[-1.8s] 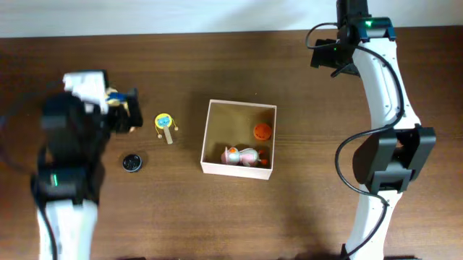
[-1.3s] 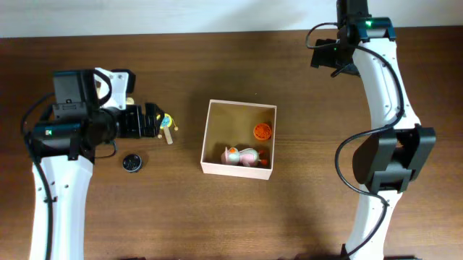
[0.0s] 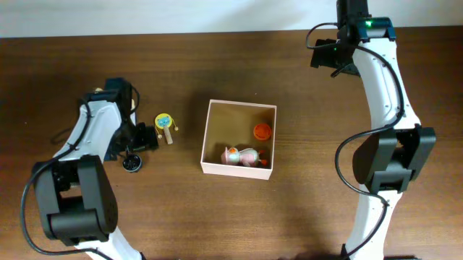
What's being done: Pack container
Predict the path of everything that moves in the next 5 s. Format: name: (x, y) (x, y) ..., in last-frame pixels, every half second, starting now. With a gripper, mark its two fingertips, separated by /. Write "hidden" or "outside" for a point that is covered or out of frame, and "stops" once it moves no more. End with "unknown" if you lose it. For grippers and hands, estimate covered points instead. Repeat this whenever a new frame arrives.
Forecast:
black round cap: (132, 163) (132, 163) (132, 163) (131, 164) (123, 140) hidden hidden hidden hidden hidden (244, 126)
robot's left gripper: (118, 159)/(151, 151) (114, 166)/(146, 156) (118, 167)/(142, 160) (122, 167)/(138, 162) (115, 142)/(132, 137) (130, 91)/(148, 87) (192, 74)/(210, 75) (221, 94)/(239, 98) (235, 120)/(250, 126) (238, 119)/(252, 125) (231, 116)/(258, 127)

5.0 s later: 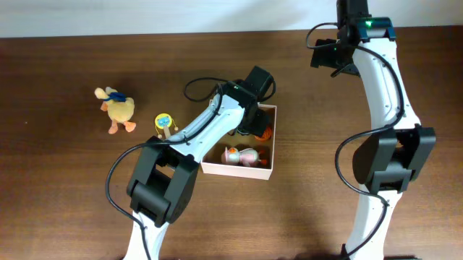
robot's left gripper: (231, 116)/(258, 127) (229, 117)/(256, 129) (222, 86)/(253, 98) (134, 90)/(169, 84) (150, 122)/(181, 114) (158, 149)/(187, 141) (165, 144)/(188, 137) (164, 142)/(186, 136) (158, 138)/(170, 134) (160, 137)/(167, 135) (159, 140)/(162, 139)

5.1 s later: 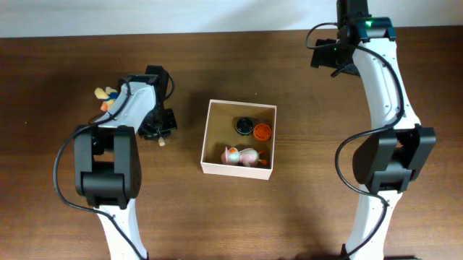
yellow rattle drum toy: (159, 130) (170, 111) (182, 93) (211, 109) (226, 106) (234, 117) (229, 120) (225, 123) (221, 126) stops
robot's left gripper: (158, 139)/(162, 138) (156, 110)/(160, 109) (175, 91)/(180, 91) (207, 115)/(211, 116) (223, 112)/(228, 113) (230, 123)/(235, 124) (223, 123)/(227, 124) (220, 125)/(224, 126) (216, 130)/(220, 131) (218, 128)/(222, 129) (218, 133)/(222, 134)

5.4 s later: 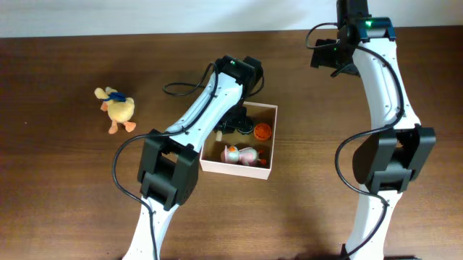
yellow plush duck: (117, 108) (117, 108) (117, 108) (117, 108) (117, 108) (117, 109) (117, 109) (118, 108) (121, 99) (127, 87) (160, 89)
robot's left gripper: (218, 132)/(223, 133) (218, 129)/(227, 130) (223, 99)/(235, 100) (144, 73)/(158, 71) (107, 76)/(120, 71) (103, 84)/(115, 80) (90, 99)/(102, 94) (102, 100)/(102, 100) (110, 101)/(110, 101) (121, 69)/(121, 69) (160, 70)/(160, 70)

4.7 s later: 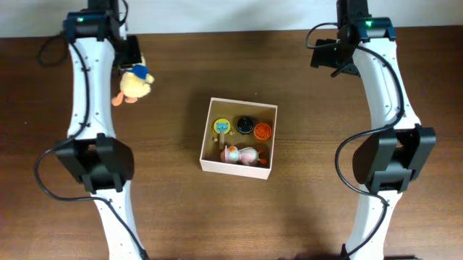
yellow plush duck: (134, 80) (177, 95) (207, 103) (220, 111) (234, 119) (234, 133) (234, 139) (236, 137) stops
robot's left gripper: (132, 64)/(132, 64) (181, 79)/(181, 79) (211, 87)/(211, 87) (235, 94)/(235, 94) (243, 104)/(243, 104) (242, 121)/(242, 121) (245, 125)/(245, 125) (249, 125)/(249, 125) (241, 119)/(256, 136) (238, 115)/(253, 131) (232, 122)/(232, 122)

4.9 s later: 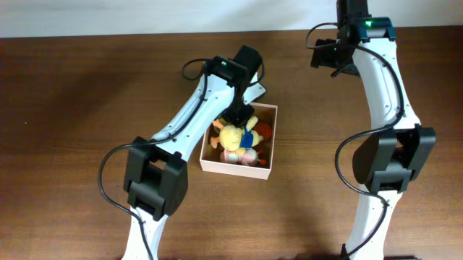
robot's left gripper: (234, 119)/(234, 119) (228, 125)/(228, 125) (228, 120)/(228, 120) (228, 139)/(228, 139) (227, 138)/(227, 138) (221, 135)/(221, 135) (216, 140)/(216, 140) (215, 148)/(215, 148) (228, 158)/(228, 158) (240, 160)/(240, 160) (245, 160)/(245, 160)

